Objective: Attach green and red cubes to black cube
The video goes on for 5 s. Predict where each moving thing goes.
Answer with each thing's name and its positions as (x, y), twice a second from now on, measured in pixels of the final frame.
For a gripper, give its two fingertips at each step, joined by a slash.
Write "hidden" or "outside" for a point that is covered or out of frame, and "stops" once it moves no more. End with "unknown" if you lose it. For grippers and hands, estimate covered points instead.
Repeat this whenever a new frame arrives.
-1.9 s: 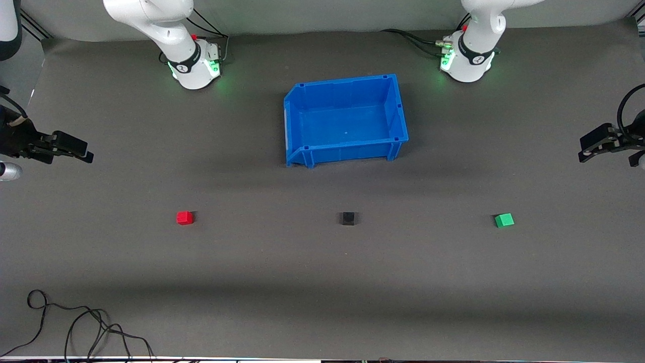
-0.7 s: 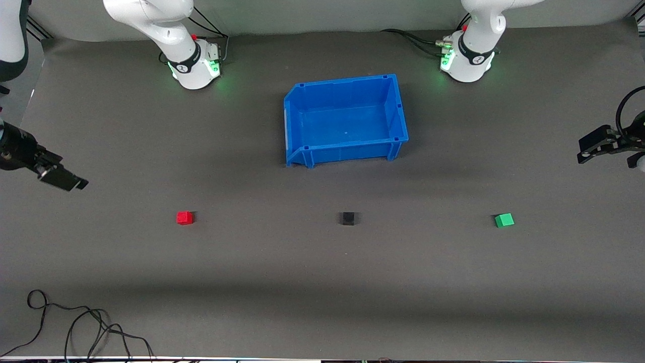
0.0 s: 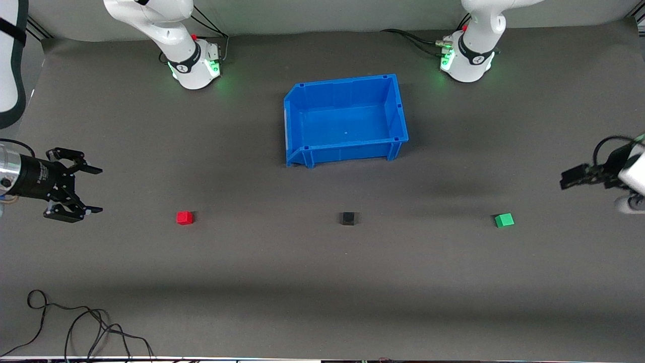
red cube: (185, 218) (185, 218) (185, 218) (185, 218) (185, 219) (188, 221) (197, 223) (206, 225) (214, 225) (243, 227) (292, 217)
green cube: (504, 220) (504, 220) (504, 220) (503, 220) (502, 220) (502, 220) (503, 220) (504, 221) (509, 221) (490, 220) (438, 232)
robot's left gripper: (563, 187)/(603, 186) (522, 207)/(557, 205) (512, 219)/(542, 216) (497, 227)/(523, 223) (495, 224)/(515, 220) (498, 224)/(518, 221) (499, 225)/(515, 223) (501, 225)/(513, 224) (507, 228)/(519, 225) (488, 227)/(498, 219) (440, 240)/(443, 228)
robot's right gripper: (101, 174)/(101, 209) (135, 194)/(133, 226) (167, 205)/(164, 232) (179, 208)/(177, 234) (183, 210)/(181, 231) (185, 215)/(184, 227) (188, 217)/(187, 228) (204, 222)/(203, 233) (215, 220)/(214, 232) (244, 222)/(242, 233) (292, 213)/(291, 224)

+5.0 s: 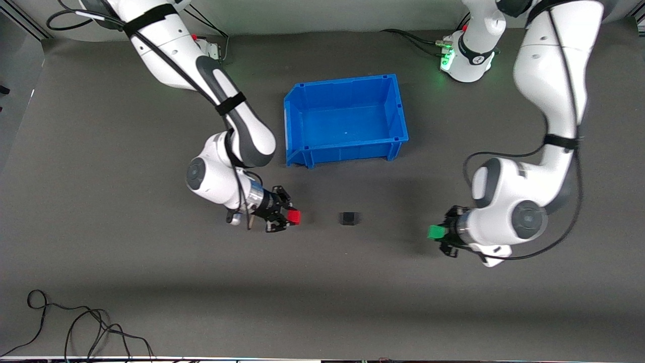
red cube: (293, 217) (315, 212) (328, 216) (335, 216) stops
green cube: (436, 232) (398, 228) (371, 223) (364, 221) (360, 219) stops
robot's left gripper: (439, 240)/(441, 228) (402, 236)/(401, 224) (374, 229)/(372, 218) (365, 227)/(364, 215) (364, 226)/(363, 215) (362, 225)/(361, 213) (361, 229)/(359, 209) (376, 235)/(374, 207) (430, 239)/(435, 209) (522, 226)/(541, 198) (545, 184)/(578, 169)
robot's right gripper: (293, 212)/(292, 224) (315, 208)/(315, 219) (328, 212)/(328, 223) (335, 212)/(335, 223) (337, 213)/(337, 223) (336, 215)/(336, 225) (337, 213)/(335, 234) (315, 211)/(318, 239) (278, 198)/(289, 225) (212, 186)/(234, 209) (135, 174)/(164, 190)

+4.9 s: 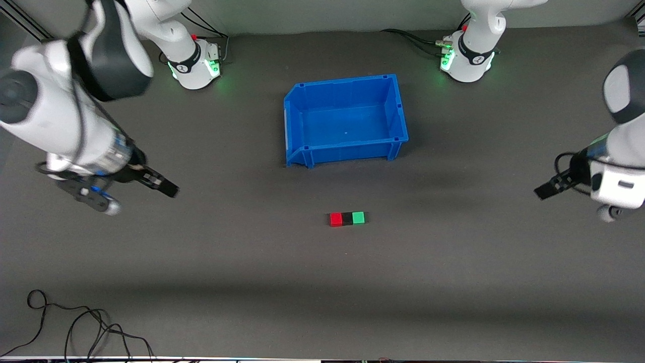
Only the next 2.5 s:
robot's left gripper: (540, 191)/(572, 174) (566, 160)/(605, 151) (567, 174)/(612, 173) (577, 164)/(626, 167) (580, 165)/(628, 168) (568, 167)/(615, 169)
robot's right gripper: (145, 177)/(173, 193) (75, 166)/(114, 170) (49, 168)/(90, 168) (41, 167)/(83, 167) (46, 168)/(86, 167) (51, 162)/(90, 161)

